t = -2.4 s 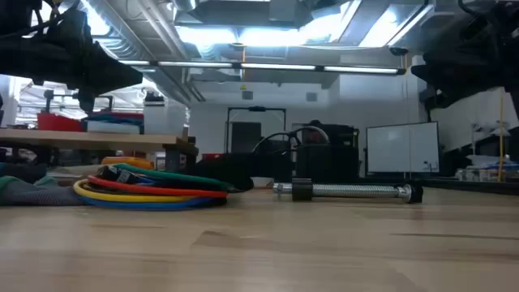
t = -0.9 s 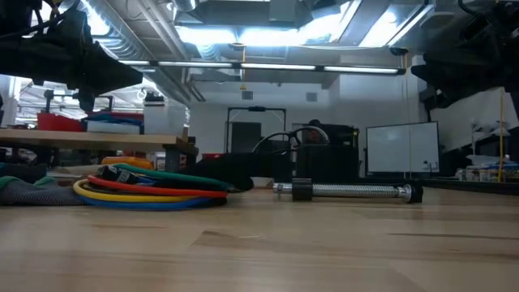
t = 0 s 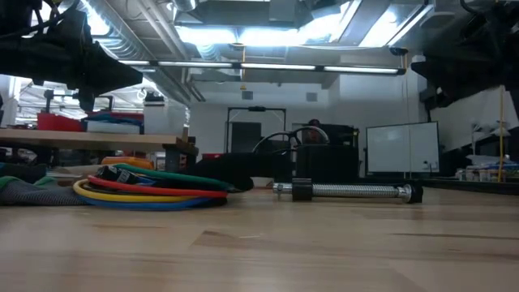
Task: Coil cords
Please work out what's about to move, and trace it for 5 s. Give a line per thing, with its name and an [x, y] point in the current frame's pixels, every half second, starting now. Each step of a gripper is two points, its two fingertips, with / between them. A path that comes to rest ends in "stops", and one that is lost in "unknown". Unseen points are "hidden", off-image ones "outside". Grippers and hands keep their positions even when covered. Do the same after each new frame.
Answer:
green cord: hidden hidden hidden hidden hidden hidden hidden hidden [231, 184] [246, 184] [249, 184]
robot's left gripper: [141, 80]/[141, 77] [143, 85]/[143, 82] [151, 118]/[152, 114] [185, 126]/[192, 115] [197, 168]/[207, 159] [198, 176]/[208, 165] [199, 175]/[209, 165] [214, 161]/[223, 149] [204, 171]/[214, 162] [224, 180]/[234, 169] [236, 170]/[246, 158]
robot's right gripper: [423, 58]/[412, 70] [416, 61]/[408, 75] [414, 51]/[406, 66] [412, 54]/[405, 70] [407, 67]/[402, 82] stops

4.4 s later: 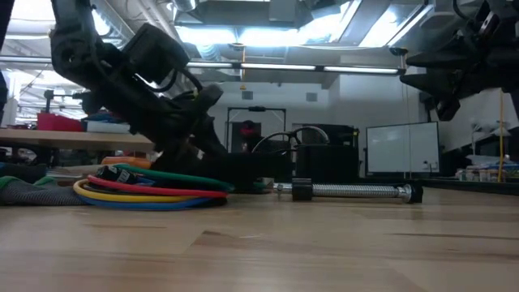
black cord spool: hidden hidden hidden hidden [281, 178] [289, 174] [294, 142] [299, 109] [303, 68] [305, 46] [306, 43]
green cord: [246, 184] [247, 184] [258, 184] [259, 184] [276, 185] [281, 183] [287, 150] [293, 118] [297, 78] [298, 57] [297, 52]
large steel bolt with black nut: [348, 191] [348, 191] [348, 191] [348, 191] [359, 191] [369, 192] stops
robot's left gripper: [223, 181]/[233, 170] [230, 176]/[240, 165] [232, 178]/[241, 169] [238, 173]/[246, 164] [263, 176]/[270, 169] [272, 165]/[272, 165] [280, 147]/[280, 147] [290, 90]/[290, 90] [290, 43]/[290, 42] [290, 28]/[290, 28] [291, 21]/[291, 21]
robot's right gripper: [406, 67]/[401, 82] [406, 67]/[401, 83] [406, 67]/[401, 83] [406, 67]/[401, 83] [406, 68]/[401, 83] [408, 66]/[402, 82] [410, 65]/[403, 81] [415, 62]/[406, 79] [399, 54]/[391, 71] [345, 59]/[340, 75] [329, 49]/[321, 65]

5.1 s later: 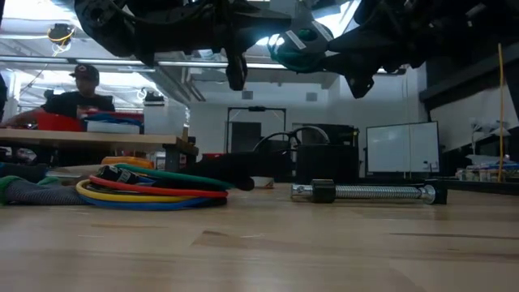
black cord spool: [306, 43] [308, 28] [307, 29] [307, 28] [305, 29] [304, 31] [293, 35] [296, 18] [297, 5] stops
green cord: [297, 51] [302, 45] [299, 46] [299, 45] [297, 45] [295, 44] [287, 42] [291, 23] [291, 9] [290, 4] [290, 5]
robot's left gripper: [291, 18]/[291, 18] [291, 13]/[291, 13] [291, 9]/[291, 9] [291, 9]/[291, 9] [291, 8]/[291, 8] [291, 7]/[291, 6] outside outside [287, 25]/[290, 21] stops
robot's right gripper: [328, 50]/[320, 65] [339, 68]/[330, 83] [331, 41]/[322, 57] [327, 34]/[318, 50] [324, 39]/[321, 46] [322, 43]/[322, 43] [311, 51]/[311, 51] [314, 25]/[314, 25] [319, 7]/[319, 7] stops

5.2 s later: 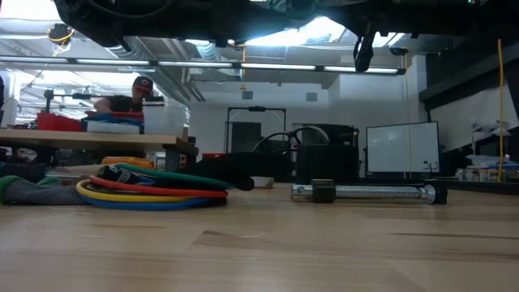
black cord spool: [296, 2] [297, 4] [290, 2] [280, 2] [271, 2] [269, 4] [268, 14] [268, 34] [267, 50] [271, 70] [281, 92]
green cord: [290, 5] [290, 7] [286, 5] [278, 4] [271, 3] [269, 4] [268, 12] [268, 29] [267, 39] [272, 54] [281, 67]
robot's left gripper: [286, 24]/[290, 21] [286, 16]/[291, 12] [288, 3]/outside [291, 1]/outside [292, 0]/outside [292, 5]/outside [292, 11]/outside [291, 28]/[295, 6] [291, 33]/[295, 12] [291, 28]/[294, 6] [291, 23]/[294, 1]
robot's right gripper: [318, 8]/[318, 8] [313, 18]/[313, 18] [309, 16]/[309, 16] [282, 0]/[282, 0] outside [283, 11]/[283, 12] [283, 27]/[283, 27] [284, 48]/[284, 48] [287, 63]/[287, 63] [293, 83]/[293, 83] [303, 102]/[303, 102]

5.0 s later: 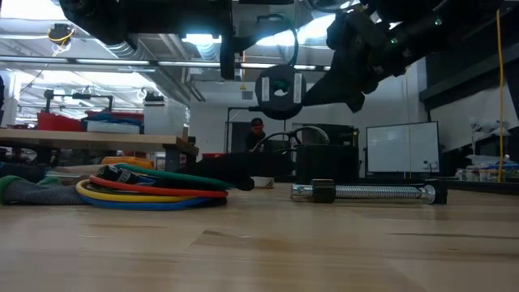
black cord spool: [281, 92] [281, 94] [271, 63] [261, 32] [251, 1] [257, 40] [265, 40] [271, 18] [271, 11] stops
green cord: [281, 67] [287, 73] [270, 77] [252, 81] [234, 85] [242, 93] [251, 118] [260, 136] stops
robot's left gripper: [291, 23]/[294, 1] [276, 31]/[280, 16] [210, 46]/[211, 33] [209, 44]/[209, 31] [211, 56]/[213, 42] [230, 34]/[229, 20] [182, 97]/[180, 89] [236, 22]/[236, 11] [246, 10]/outside [263, 0]/outside outside
robot's right gripper: [303, 102]/[303, 102] [305, 104]/[305, 104] [288, 64]/[288, 64] outside [270, 3]/[270, 3] [280, 52]/[280, 52] [290, 41]/[290, 41] [297, 38]/[297, 38] [292, 19]/[292, 19] [291, 17]/[291, 17] [292, 13]/[292, 14]

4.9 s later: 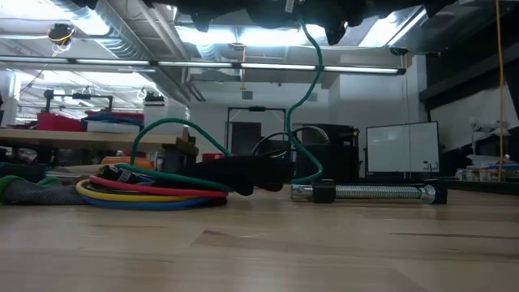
black cord spool: [273, 5] [255, 31] [252, 20] [254, 8] [255, 4] [255, 5] [247, 32] [241, 31] hidden [255, 0] [224, 45]
green cord: [262, 134] [255, 139] [255, 137] [257, 136] [264, 142] [272, 145] [272, 147] [246, 132] [258, 127] [280, 137] [289, 145]
black glove: [232, 174] [232, 174] [232, 174] [232, 174] [231, 173] [231, 173] [231, 173] [227, 162] [229, 169] [231, 174] [232, 174]
robot's left gripper: outside [247, 32]/[247, 32] [243, 23]/[243, 23] [247, 1]/[247, 1] outside outside [236, 35]/[236, 35] [219, 25]/[219, 25] outside outside [215, 44]/[215, 44]
robot's right gripper: [292, 13]/[292, 13] [299, 23]/[298, 27] [306, 37]/[304, 46] [309, 42]/[306, 55] [304, 53]/[298, 68] [307, 52]/[301, 67] [301, 61]/[300, 63] [278, 4]/[277, 5] [282, 28]/[282, 28] [322, 82]/[322, 82] [349, 104]/[349, 104]

